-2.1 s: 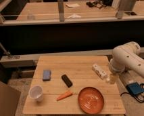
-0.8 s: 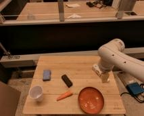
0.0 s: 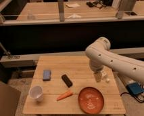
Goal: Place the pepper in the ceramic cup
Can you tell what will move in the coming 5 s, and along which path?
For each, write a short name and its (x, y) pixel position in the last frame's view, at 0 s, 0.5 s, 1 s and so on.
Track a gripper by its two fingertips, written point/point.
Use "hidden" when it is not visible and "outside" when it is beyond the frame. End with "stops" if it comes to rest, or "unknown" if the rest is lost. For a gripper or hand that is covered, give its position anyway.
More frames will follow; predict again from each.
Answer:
robot's right gripper: (98, 82)/(91, 66) (94, 83)/(86, 68) (93, 84)/(83, 69) (90, 84)/(79, 71) (85, 86)/(74, 73) (83, 87)/(71, 75) (81, 88)/(69, 76) (79, 89)/(67, 77) (77, 91)/(64, 79) (76, 92)/(63, 80) (75, 93)/(62, 82)

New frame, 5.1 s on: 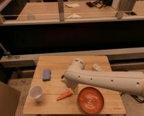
robot's right gripper: (75, 93)/(62, 82) (74, 94)/(60, 83) (73, 95)/(59, 85) (72, 95)/(59, 85) (72, 96)/(59, 86) (72, 96)/(59, 87) stops

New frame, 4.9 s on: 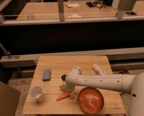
orange pepper: (65, 96) (65, 96) (65, 96) (64, 95) (62, 94) (63, 92) (64, 90) (64, 88) (63, 88) (63, 87) (63, 86)
robot's right gripper: (71, 97)/(59, 87) (71, 96)/(59, 87) (69, 95)/(60, 88) (69, 95)/(61, 88) (67, 91)/(64, 89) (66, 88)/(65, 87) (67, 86)/(66, 85) (67, 84)/(66, 83) (66, 84)/(65, 83) (66, 82)/(65, 81) (65, 83)/(64, 82)

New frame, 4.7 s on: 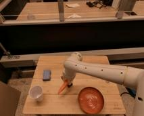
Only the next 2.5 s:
orange pepper: (63, 86) (62, 85) (62, 85) (60, 87) (56, 86) (53, 86)
robot's right gripper: (66, 83)/(65, 82) (64, 81)/(63, 80) (65, 81)/(64, 80) (62, 81)/(61, 80) (61, 78)/(60, 78) (55, 79)/(54, 79)

